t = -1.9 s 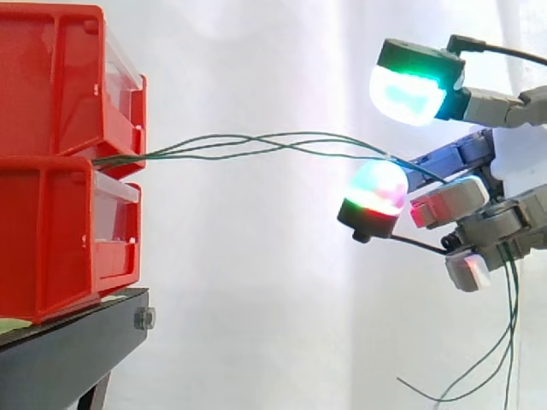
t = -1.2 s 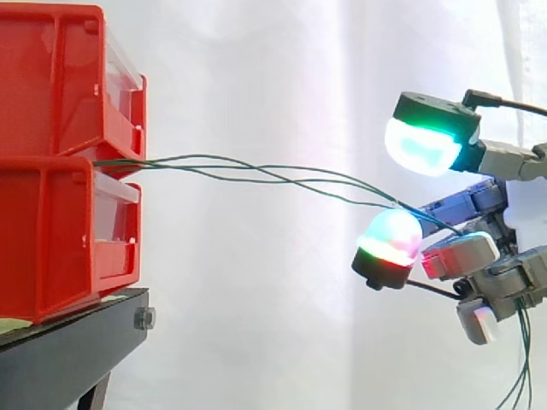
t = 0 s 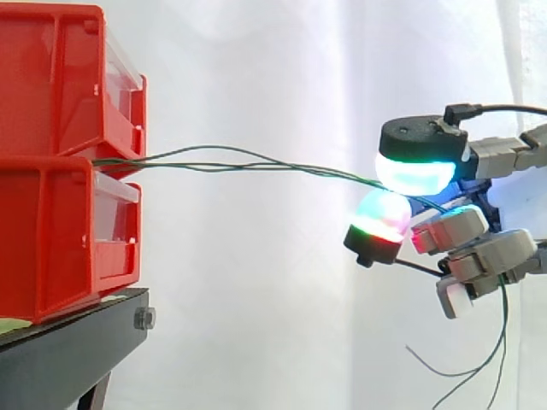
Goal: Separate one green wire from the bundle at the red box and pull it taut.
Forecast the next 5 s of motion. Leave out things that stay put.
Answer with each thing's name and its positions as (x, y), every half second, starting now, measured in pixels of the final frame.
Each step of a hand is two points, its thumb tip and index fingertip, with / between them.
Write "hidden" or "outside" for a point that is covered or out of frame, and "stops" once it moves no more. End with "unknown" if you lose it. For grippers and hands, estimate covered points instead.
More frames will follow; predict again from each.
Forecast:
green wire bundle: (356, 179) (353, 176) (354, 151) (359, 150) (359, 155) (357, 166) (358, 162) (362, 145) (364, 137) (364, 140) (363, 143)
five-fingered robot hand: (412, 178)/(385, 209) (425, 183)/(380, 193) (412, 139)/(379, 180) (400, 143)/(385, 179) (401, 125)/(383, 183) (397, 135)/(389, 200) (404, 152)/(388, 197) (401, 128)/(388, 177) (399, 119)/(389, 167) (399, 131)/(390, 169) (400, 136)/(391, 173)

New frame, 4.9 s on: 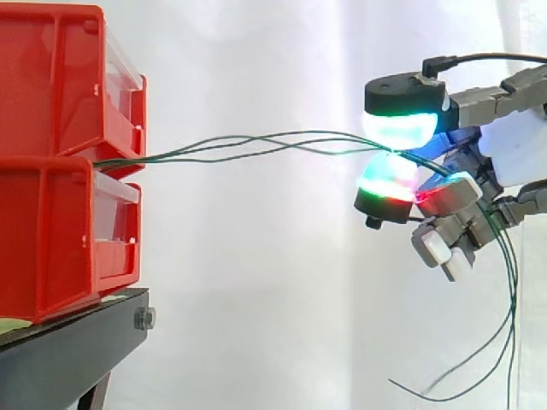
green wire bundle: (363, 142) (361, 149) (363, 151) (360, 159) (356, 175) stops
five-fingered robot hand: (397, 133)/(390, 171) (415, 147)/(395, 181) (401, 143)/(397, 184) (411, 156)/(395, 197) (408, 180)/(400, 217) (408, 179)/(396, 214) (411, 182)/(395, 214) (406, 177)/(397, 213) (403, 176)/(398, 213) (408, 177)/(396, 213) (411, 175)/(395, 213)

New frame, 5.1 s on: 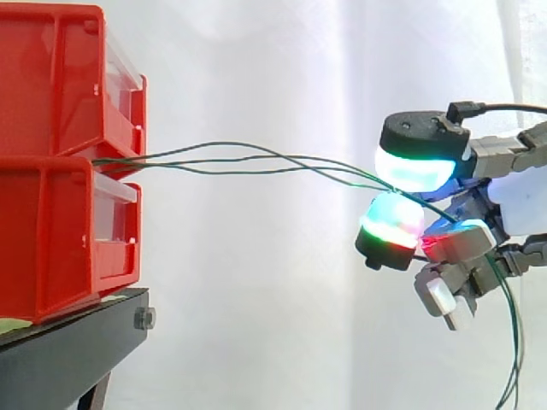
green wire bundle: (356, 173) (356, 173) (356, 177) (356, 179) (356, 180) (356, 175) (357, 171) (357, 177) (357, 183) stops
five-fingered robot hand: (411, 174)/(395, 213) (405, 150)/(395, 212) (419, 182)/(396, 212) (417, 182)/(397, 213) (417, 182)/(399, 214) (415, 171)/(399, 213) (415, 161)/(399, 212) (418, 173)/(400, 213) (421, 185)/(400, 215) (426, 188)/(401, 216) (426, 182)/(405, 219)

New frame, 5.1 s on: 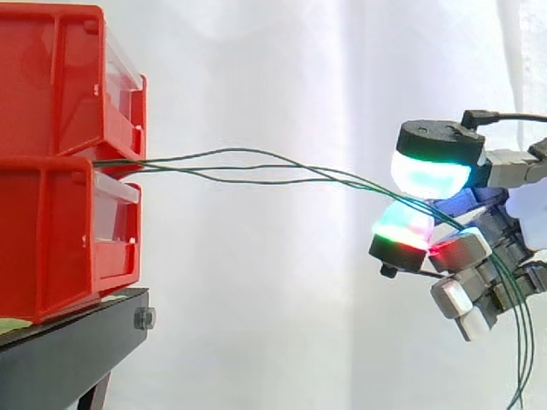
green wire bundle: (357, 183) (357, 185) (357, 182) (358, 186) (359, 202) (359, 176) (361, 153) (361, 151) (361, 154) (361, 157) (361, 160)
five-fingered robot hand: (426, 180)/(406, 220) (422, 186)/(407, 221) (416, 157)/(400, 217) (418, 147)/(399, 222) (434, 179)/(408, 243) (422, 182)/(397, 213) (411, 145)/(391, 184) (410, 145)/(391, 182) (415, 146)/(392, 184) (418, 146)/(393, 187) (421, 145)/(394, 190)

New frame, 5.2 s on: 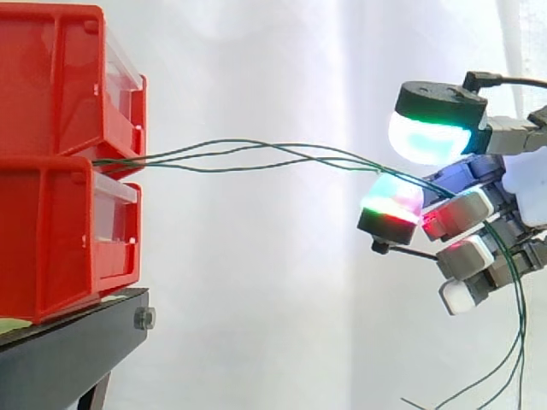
green wire bundle: (361, 161) (361, 160) (361, 161) (361, 162) (361, 160) (361, 158) (365, 156) (367, 152) (365, 147) (364, 142) (363, 135)
five-fingered robot hand: (422, 144)/(394, 191) (422, 155)/(393, 190) (428, 168)/(393, 190) (432, 173)/(394, 189) (419, 159)/(397, 188) (420, 148)/(398, 188) (415, 126)/(394, 190) (412, 115)/(390, 187) (411, 116)/(388, 179) (410, 116)/(386, 171) (409, 126)/(386, 166)

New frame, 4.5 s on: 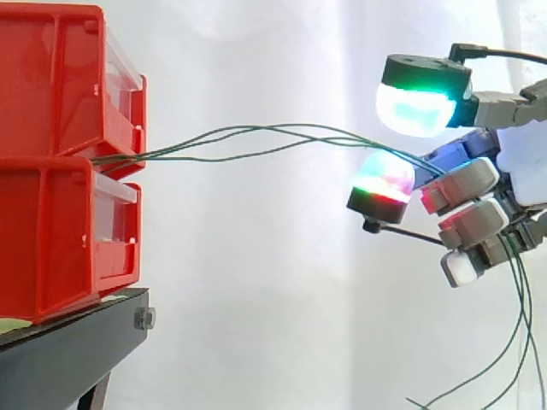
five-fingered robot hand: (410, 116)/(386, 171) (409, 126)/(386, 166) (416, 129)/(388, 167) (423, 128)/(390, 170) (421, 130)/(394, 170) (419, 131)/(398, 171) (416, 127)/(401, 171) (415, 129)/(403, 172) (416, 134)/(404, 172) (431, 141)/(405, 172) (425, 139)/(403, 174)

